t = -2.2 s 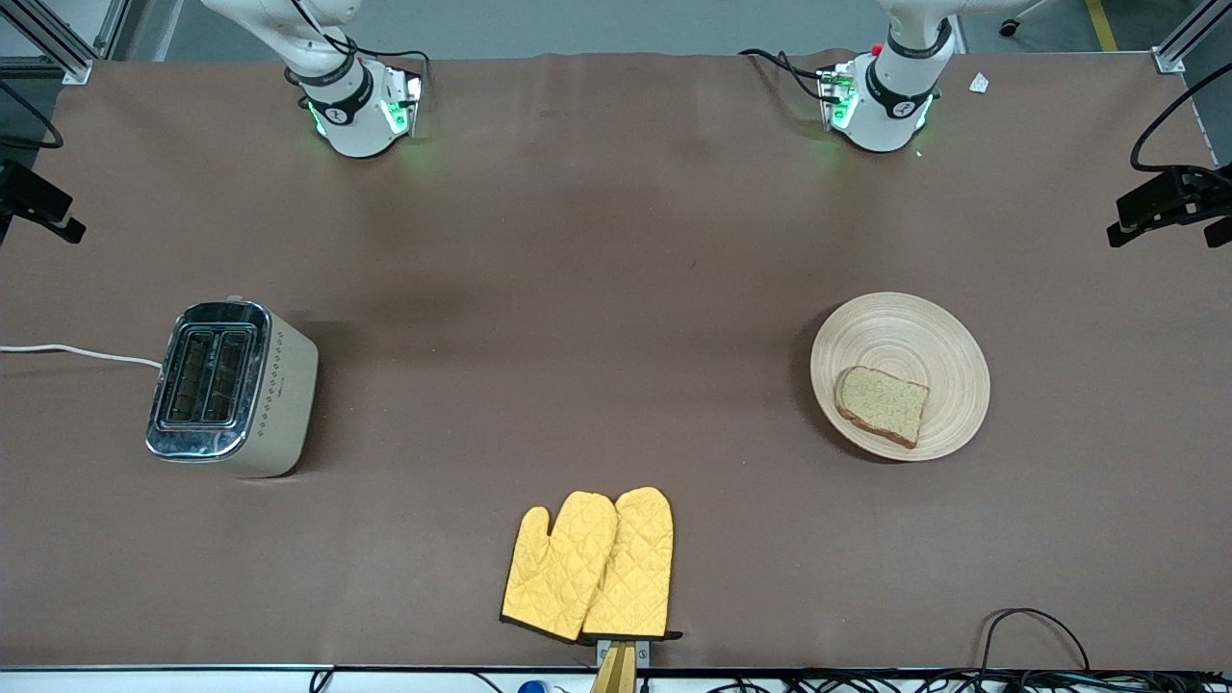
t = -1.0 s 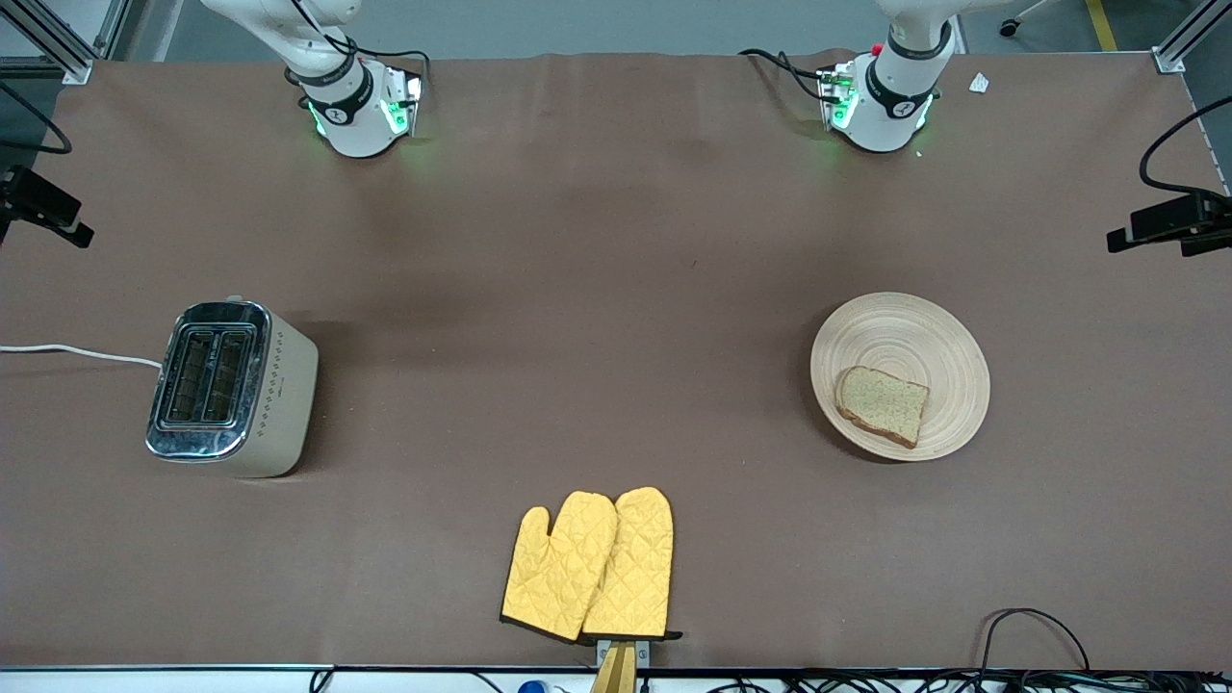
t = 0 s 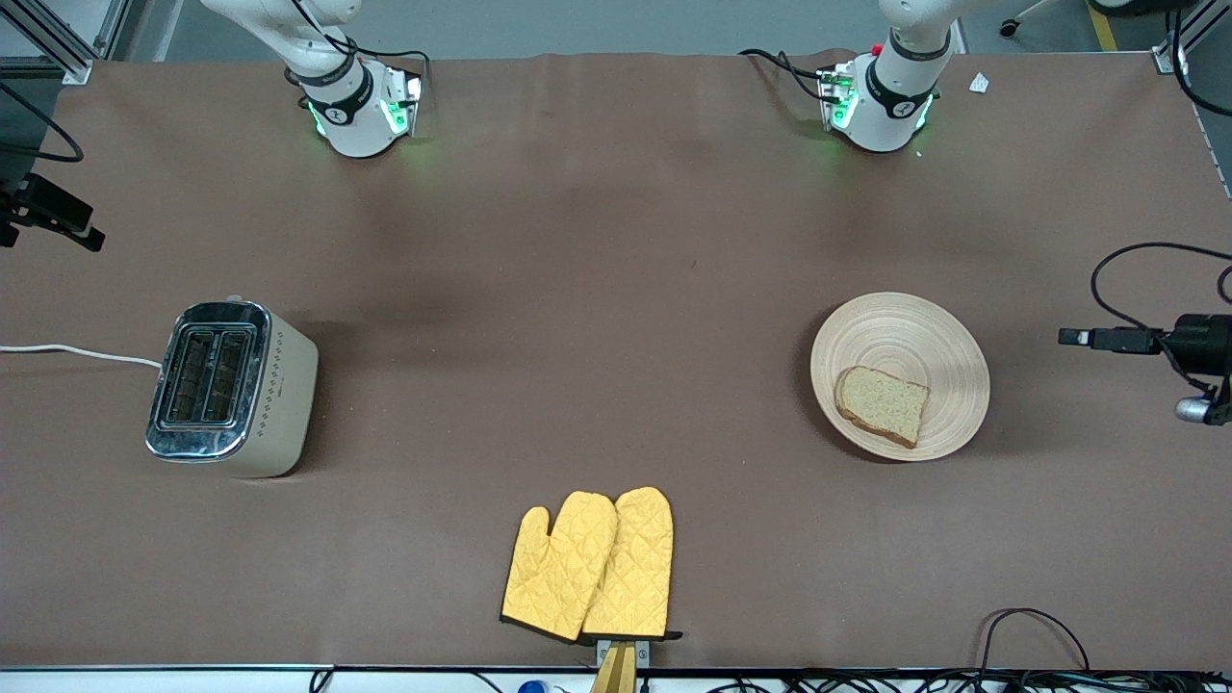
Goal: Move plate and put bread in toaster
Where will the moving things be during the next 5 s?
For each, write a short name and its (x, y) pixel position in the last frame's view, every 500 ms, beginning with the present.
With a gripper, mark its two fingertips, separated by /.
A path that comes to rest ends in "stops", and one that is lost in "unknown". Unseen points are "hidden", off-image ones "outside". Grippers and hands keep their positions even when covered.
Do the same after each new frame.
round wooden plate: (899, 375) (899, 375) (899, 375) (897, 375) (889, 376) (848, 373) (768, 373) (651, 389) (567, 394) (533, 388) (518, 385)
slice of bread: (882, 404) (882, 404) (882, 404) (880, 404) (872, 407) (829, 407) (748, 407) (633, 420) (552, 428) (520, 423) (506, 418)
robot's left gripper: (1061, 335)/(1086, 336) (1015, 364)/(1031, 369) (969, 372)/(982, 375) (959, 374)/(969, 376) (958, 374)/(959, 375) (933, 363)/(933, 363) (842, 369)/(842, 371) (718, 387)/(720, 388) (631, 380)/(633, 381) (600, 372)/(602, 372) (583, 366)/(586, 367)
robot's right gripper: (17, 240)/(97, 244) (23, 241)/(103, 245) (27, 242)/(107, 246) (33, 243)/(113, 245) (33, 242)/(112, 245) (33, 242)/(113, 245) (34, 243)/(114, 245) (36, 248)/(116, 250) (39, 250)/(118, 253) stops

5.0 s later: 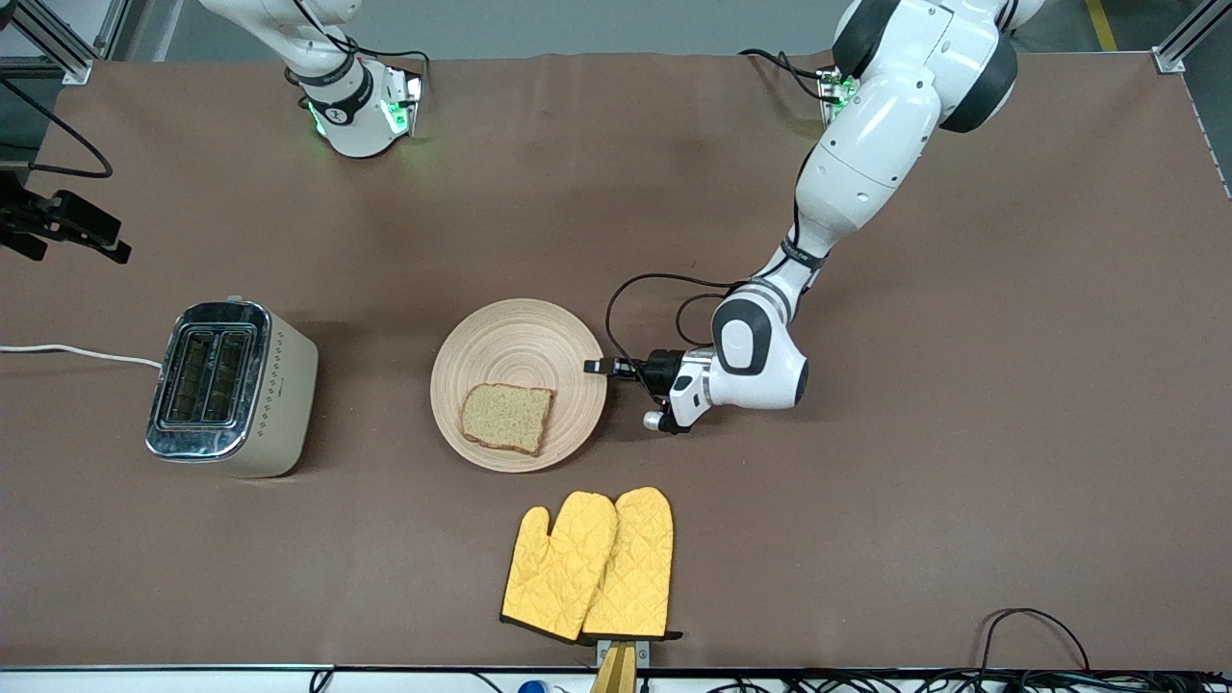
slice of bread: (506, 418) (504, 416) (504, 416) (504, 416) (504, 416) (504, 416) (504, 416) (501, 415) (458, 410) (317, 395) (212, 384)
robot's left gripper: (583, 366)/(586, 367) (587, 373)/(609, 375) (657, 396)/(695, 399) (792, 408)/(840, 412) (859, 372)/(922, 369) (992, 334)/(1067, 322) (1046, 313)/(1127, 307) (1049, 309)/(1133, 302) (1042, 307)/(1125, 301) (1032, 309)/(1113, 304) (1030, 310)/(1111, 305)
robot's right gripper: (47, 254)/(125, 257) (136, 293)/(209, 293) (288, 363)/(353, 362) (398, 404)/(444, 402) (436, 413)/(474, 411) (452, 411)/(487, 410) (460, 418)/(485, 418) (474, 418)/(479, 418) (414, 396)/(421, 397) (232, 355)/(240, 355) (130, 352)/(139, 352)

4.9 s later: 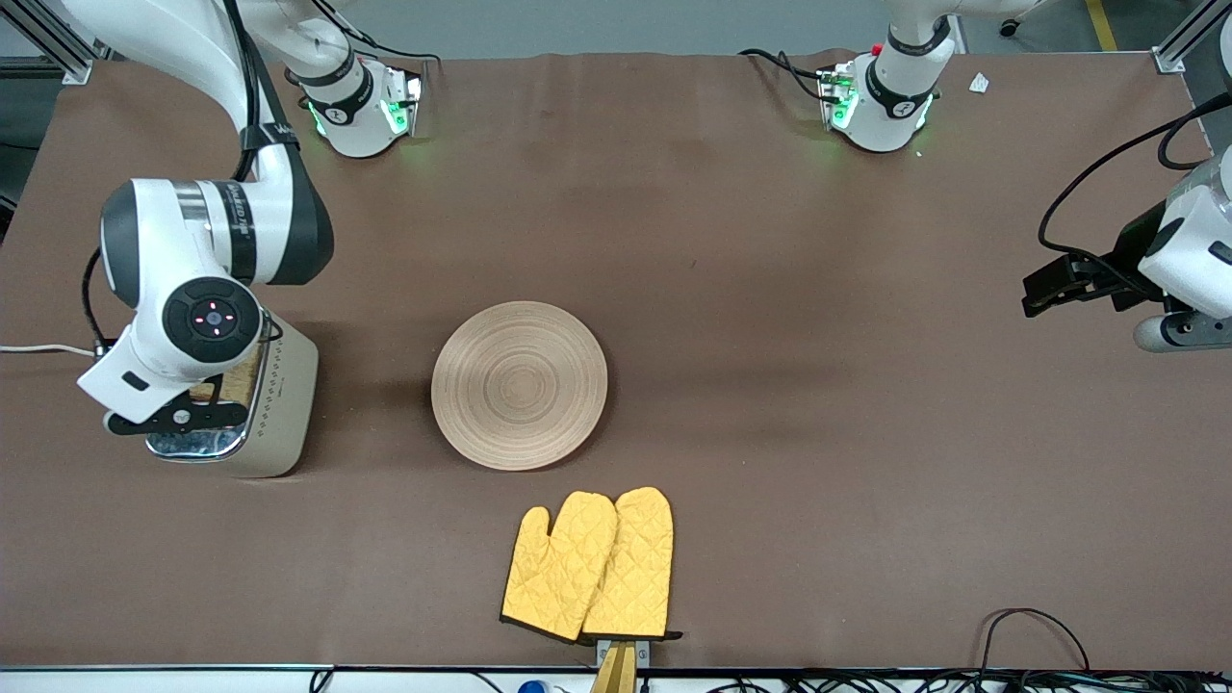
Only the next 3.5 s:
robot's right gripper: (148, 356)/(157, 355) (124, 352)/(131, 352) (138, 363)/(144, 363) (174, 366)/(179, 366) (183, 369)/(218, 371) (194, 360)/(270, 370) (171, 335)/(247, 350) (38, 275)/(118, 282)

